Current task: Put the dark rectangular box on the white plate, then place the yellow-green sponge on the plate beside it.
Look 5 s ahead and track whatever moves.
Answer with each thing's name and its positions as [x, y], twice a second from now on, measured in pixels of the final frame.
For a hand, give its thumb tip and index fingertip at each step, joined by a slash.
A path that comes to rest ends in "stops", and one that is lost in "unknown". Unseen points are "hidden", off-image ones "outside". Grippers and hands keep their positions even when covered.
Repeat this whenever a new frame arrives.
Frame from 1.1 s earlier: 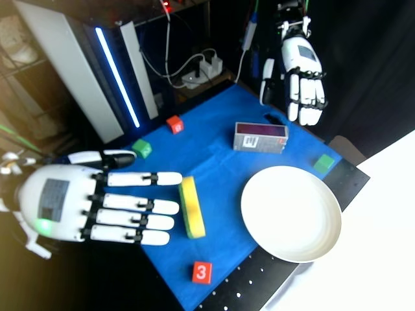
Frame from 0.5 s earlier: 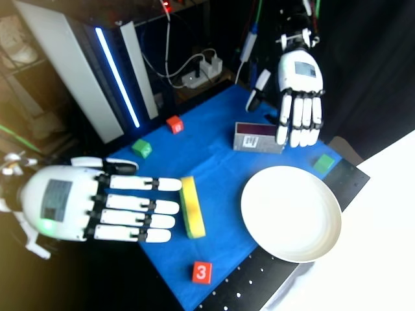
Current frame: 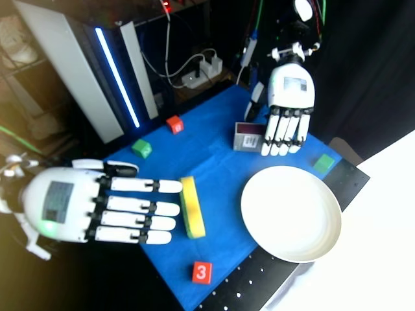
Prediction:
dark rectangular box: [261, 137] [278, 121] [307, 148] [311, 186] [302, 208] [300, 216] stops
yellow-green sponge: [192, 207] [192, 207] [192, 207] [192, 207] [192, 207] [192, 207] [192, 207] [192, 207] [191, 207] [189, 208] [211, 185]
left robot hand: [137, 172]/[182, 187] [137, 172]/[183, 187] [142, 172]/[187, 189] [148, 173]/[193, 188] [151, 167]/[197, 181] [152, 170]/[199, 183] [153, 175]/[203, 187] [164, 184]/[220, 192] [171, 191]/[217, 194] [176, 196]/[207, 196] [198, 177]/[228, 172]
right robot hand: [248, 121]/[265, 155] [268, 110]/[284, 123] [296, 136]/[323, 150] [297, 174]/[326, 191] [289, 173]/[334, 210] [272, 146]/[321, 175] [258, 106]/[303, 115] [249, 91]/[297, 94] [247, 89]/[296, 92] stops

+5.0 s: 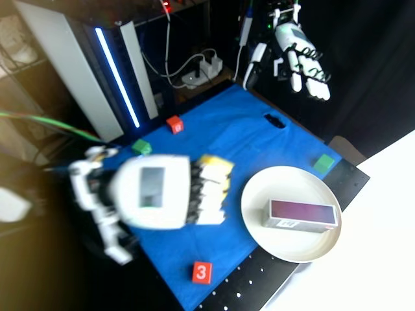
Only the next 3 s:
yellow-green sponge: [211, 185] [252, 172] [281, 162] [275, 181] [272, 186] [270, 188] [267, 189]
left robot hand: [198, 177]/[228, 172] [239, 165]/[267, 163] [268, 157]/[298, 155] [270, 162]/[328, 173] [243, 151]/[308, 155] [211, 137]/[276, 129] [178, 123]/[243, 102]
right robot hand: [246, 89]/[296, 91] [243, 92]/[294, 97] [244, 93]/[294, 98] [243, 94]/[292, 99] [246, 90]/[298, 90] [249, 84]/[306, 79] [253, 78]/[314, 67]

